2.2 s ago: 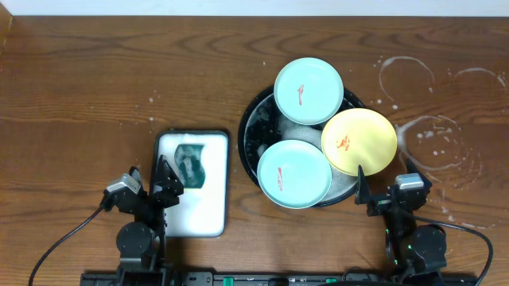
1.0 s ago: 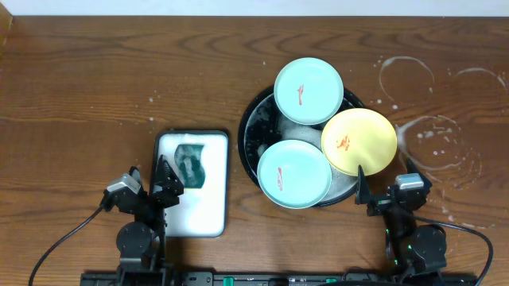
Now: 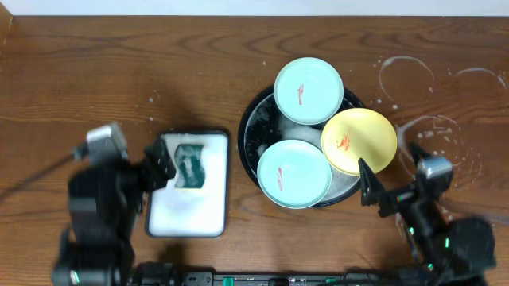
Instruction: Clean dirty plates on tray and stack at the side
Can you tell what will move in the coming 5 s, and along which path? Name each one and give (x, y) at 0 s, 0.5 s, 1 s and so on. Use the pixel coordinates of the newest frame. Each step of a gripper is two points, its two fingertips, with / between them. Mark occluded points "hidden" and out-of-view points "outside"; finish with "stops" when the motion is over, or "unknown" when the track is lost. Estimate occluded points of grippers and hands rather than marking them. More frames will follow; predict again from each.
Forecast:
green and yellow sponge: (189, 166) (189, 166) (190, 167) (191, 169) (189, 174) (186, 177) (187, 177) (186, 178) (183, 180) (189, 169) (214, 160)
robot's left gripper: (132, 143)/(168, 133) (156, 149)/(185, 140) (167, 162)/(192, 156) (187, 165)/(196, 163) (176, 169)/(198, 165) (173, 176)/(198, 170) (187, 176)/(190, 176) (176, 160)/(199, 155) (187, 171)/(189, 170) (187, 149)/(189, 149) (215, 145)/(218, 145)
robot's right gripper: (360, 158)/(406, 144) (327, 135)/(363, 124) (317, 138)/(350, 129) (317, 138)/(350, 129) (317, 138)/(349, 128) (317, 137)/(349, 128) (317, 136)/(349, 127) (317, 136)/(349, 126) (319, 141)/(352, 133) (335, 155)/(350, 155) (323, 171)/(334, 172)

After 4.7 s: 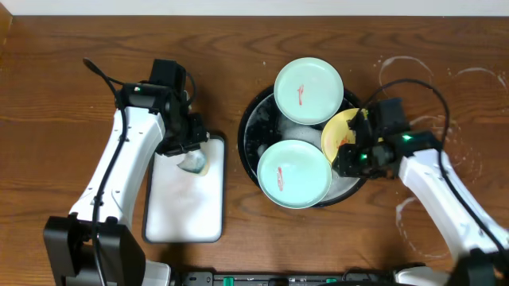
green and yellow sponge: (193, 159) (228, 160) (250, 163) (271, 166) (280, 164) (276, 157) (295, 161) (293, 162) hidden (221, 131) (200, 152)
mint green plate: (294, 174) (294, 174) (292, 169) (289, 164) (289, 161) (288, 157) (289, 157) (288, 156) (286, 152) (287, 155) (293, 154)
mint green plate: (309, 91) (309, 91) (309, 91) (309, 91) (309, 91) (317, 90) (316, 89) (317, 89) (323, 90) (318, 89) (312, 88)
robot's left gripper: (196, 145)/(198, 144) (231, 144)/(234, 144) (247, 141)/(249, 141) (274, 151)/(276, 150) (287, 156)/(289, 155) (275, 146)/(278, 146) (307, 155)/(309, 155) (279, 146)/(281, 146) (256, 130)/(258, 130) (239, 110)/(242, 110) (182, 137)/(185, 136)
robot's right gripper: (334, 165)/(348, 166) (322, 174)/(328, 174) (322, 163)/(322, 163) (322, 162)/(322, 162) (324, 161)/(324, 161) (321, 161)/(321, 161) (324, 160)/(324, 160) (323, 160)/(323, 160) (319, 161)/(319, 161) (321, 160)/(321, 160) (324, 159)/(324, 159)

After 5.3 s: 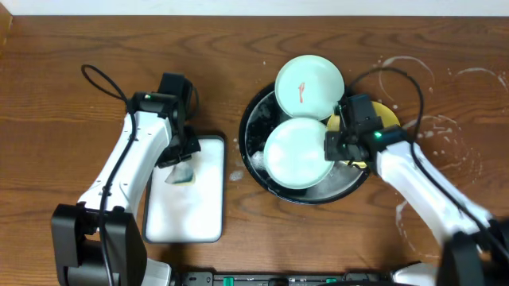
mint green plate: (299, 153) (307, 144) (309, 137) (310, 136) (311, 137) (311, 137) (311, 137) (308, 137) (350, 120) (413, 104) (431, 124)
robot's right gripper: (334, 142)/(334, 142) (337, 127)/(337, 127) (331, 121)/(331, 121) (330, 123)/(330, 123) (328, 125)/(328, 125) (328, 125)/(328, 125) (328, 125)/(328, 125) (326, 126)/(326, 126) (365, 106)/(365, 106) (477, 131)/(477, 131) (476, 161)/(479, 167)

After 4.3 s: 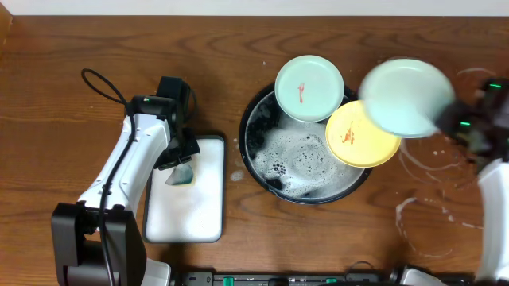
green and yellow sponge: (181, 171) (181, 171) (181, 171) (181, 171) (182, 172) (183, 172) (184, 172) (200, 165) (241, 155) (288, 160) (302, 158)
mint green plate: (406, 98) (425, 118) (443, 137) (447, 141) stops
yellow plate: (363, 133) (363, 133) (363, 133) (363, 133) (365, 130) (352, 132) (320, 145) (306, 155) stops
robot's left gripper: (178, 159)/(181, 158) (178, 159)/(181, 158) (178, 159)/(181, 158) (178, 159)/(181, 158) (180, 160)/(183, 159) (180, 160)/(183, 159) (180, 160)/(183, 159) (191, 159)/(194, 158) (261, 128)/(264, 128) (309, 150)/(311, 150) (283, 145)/(285, 145)
robot's right gripper: (446, 114)/(446, 114) (484, 160)/(484, 160) (469, 119)/(480, 134) (382, 122)/(404, 127) (396, 132)/(409, 134) (394, 136)/(394, 136) (348, 142)/(348, 142) (338, 151)/(338, 151) stops

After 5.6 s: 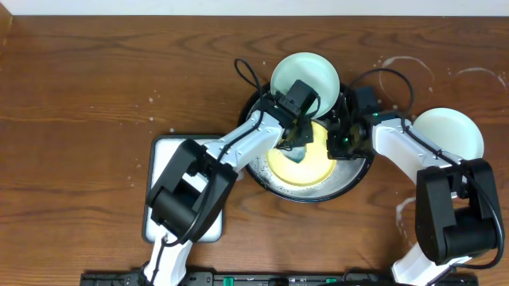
green and yellow sponge: (294, 150) (299, 162) (282, 156) (297, 155) (296, 163) (274, 153) (240, 147) (196, 160) (181, 181) (184, 182) (188, 182)
robot's left gripper: (300, 139)/(303, 139) (304, 157)/(307, 157) (275, 144)/(278, 143) (311, 148)/(313, 148) (287, 151)/(290, 151) (269, 139)/(272, 139) (239, 118)/(242, 118) (189, 145)/(192, 144) (177, 166)/(180, 165) (178, 163)/(181, 162) (175, 175)/(196, 169)
robot's right gripper: (333, 152)/(333, 152) (333, 152)/(333, 152) (332, 153)/(332, 153) (331, 153)/(331, 153) (331, 152)/(331, 152) (329, 153)/(329, 153) (329, 153)/(329, 153) (329, 151)/(329, 151) (348, 129)/(348, 129) (347, 129)/(352, 128) (331, 148)/(340, 148)

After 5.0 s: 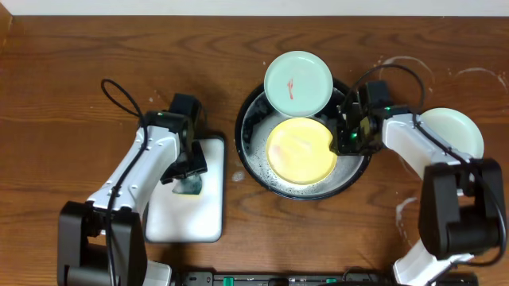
yellow plate: (301, 151) (309, 141) (317, 134) (322, 132) stops
robot's left gripper: (175, 175)/(196, 169) (169, 164)/(200, 155) stops
robot's right gripper: (331, 148)/(340, 148) (335, 142)/(335, 142) (347, 119)/(347, 119) (344, 112)/(344, 112) (338, 113)/(338, 113) stops

